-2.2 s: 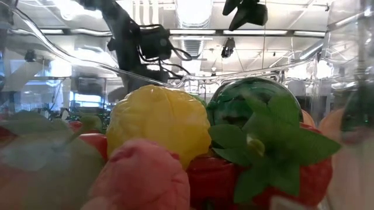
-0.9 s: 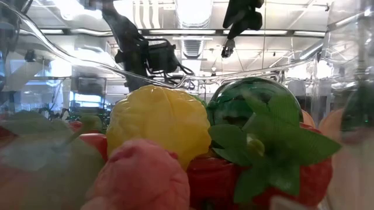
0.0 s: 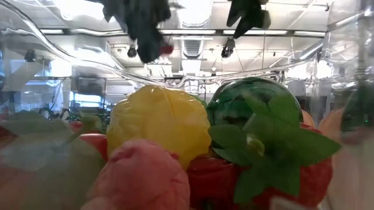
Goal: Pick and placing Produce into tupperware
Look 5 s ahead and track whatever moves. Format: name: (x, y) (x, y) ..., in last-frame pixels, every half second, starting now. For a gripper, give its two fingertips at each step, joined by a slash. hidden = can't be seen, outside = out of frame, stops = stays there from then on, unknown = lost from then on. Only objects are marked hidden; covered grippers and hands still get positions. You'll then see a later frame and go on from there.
robot's left gripper: (168, 56)/(166, 50) outside (161, 48)/(172, 5) (153, 66)/(166, 45) (153, 95)/(164, 90) (151, 95)/(160, 89) (128, 109)/(135, 109) stops
robot's right gripper: (229, 29)/(234, 39) outside/(273, 6) outside (274, 7)/(278, 17) (258, 45)/(266, 48) (237, 94)/(245, 96) (222, 115)/(233, 117) (225, 129)/(236, 130) (218, 129)/(228, 130) (225, 135)/(235, 135) (225, 136)/(233, 136)

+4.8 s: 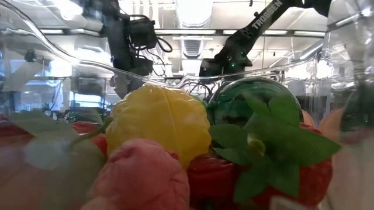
toy strawberry: hidden hidden (230, 66) (241, 31) (262, 38) (301, 93) stops
robot's left gripper: (130, 108)/(137, 109) (130, 108)/(137, 109) (129, 108)/(136, 109) (125, 112)/(131, 114) (132, 110)/(138, 111) (140, 107)/(147, 107) (152, 118)/(163, 114) (160, 135)/(172, 133) (166, 133)/(173, 132) (165, 131)/(170, 130) (193, 48)/(195, 38)
robot's right gripper: (225, 136)/(234, 136) (226, 135)/(233, 135) (227, 45)/(229, 57) (239, 28)/(239, 45) (242, 10)/(245, 29) (237, 2)/(248, 38) (243, 25)/(260, 38) (250, 32)/(266, 43) (253, 37)/(269, 46) (253, 37)/(269, 47) (255, 39)/(272, 48)

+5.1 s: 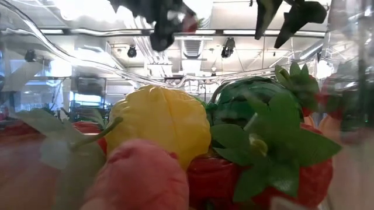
toy strawberry: (191, 24) (176, 28) (184, 80) (194, 108) stops
robot's left gripper: (195, 32)/(196, 20) (189, 38)/(188, 20) (195, 44)/(191, 10) (196, 49)/(197, 21) (174, 87)/(180, 80) (174, 102)/(180, 98) (173, 104)/(180, 101) (173, 105)/(180, 101) (160, 114)/(167, 112) (151, 121)/(157, 120) (150, 121)/(156, 120)
robot's right gripper: (258, 41)/(276, 48) (262, 16)/(278, 27) (260, 16)/(276, 27) (265, 19)/(281, 29) (266, 18)/(279, 27) (271, 21)/(284, 29) (263, 23)/(279, 31) (243, 56)/(257, 64) (230, 84)/(243, 92) (219, 117)/(233, 120) (213, 118)/(226, 122)

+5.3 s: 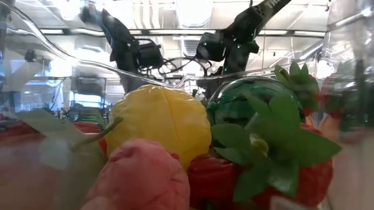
toy strawberry: hidden hidden hidden hidden hidden hidden (214, 64) hidden hidden (241, 123) (242, 129)
robot's left gripper: (143, 125)/(148, 125) (127, 137)/(132, 138) (128, 136)/(134, 136) (129, 135)/(134, 136) (128, 135)/(134, 136) (128, 135)/(134, 136) (132, 135)/(137, 136) (139, 134)/(145, 133) (141, 134)/(148, 130) (172, 110)/(176, 107) (177, 116)/(180, 116)
robot's right gripper: (211, 123)/(224, 126) (209, 126)/(222, 129) (210, 133)/(222, 135) (204, 131)/(216, 133) (211, 139)/(219, 139) (207, 131)/(215, 132) (205, 68)/(212, 75) outside outside outside/(261, 3) outside/(278, 13)

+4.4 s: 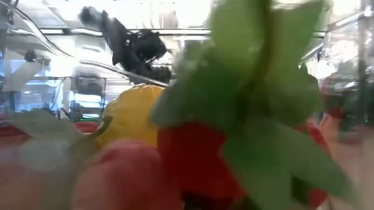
toy strawberry: (241, 122) (241, 127) (248, 136) (256, 144) stops
orange toy pumpkin: hidden hidden hidden hidden hidden hidden hidden hidden (195, 78) (192, 20) (203, 28)
robot's left gripper: (165, 118)/(172, 113) (176, 112)/(179, 112) (186, 119)/(190, 119) (184, 123)/(187, 124) (183, 125)/(186, 126) (184, 129)/(188, 130) (185, 130)/(189, 131) (185, 127)/(188, 129) (184, 105)/(187, 104) (194, 35)/(197, 13) (189, 32)/outside
robot's right gripper: outside/(253, 3) outside/(277, 9) (263, 6)/(280, 18) (264, 10)/(280, 22) (265, 17)/(283, 27) (264, 17)/(282, 27) (264, 18)/(282, 27) (265, 18)/(282, 27) (265, 17)/(283, 27) outside outside

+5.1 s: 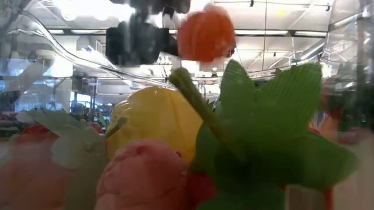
orange toy pumpkin: (206, 34) (194, 79) (189, 80) stops
robot's left gripper: (188, 53)/outside (200, 51)/(219, 10) (181, 104)/(191, 100) (191, 121)/(200, 121) (195, 127)/(205, 128) (191, 129)/(201, 129) (193, 127)/(202, 125) (194, 126)/(203, 124) (194, 126)/(203, 124) (193, 127)/(205, 123) (194, 128)/(210, 119)

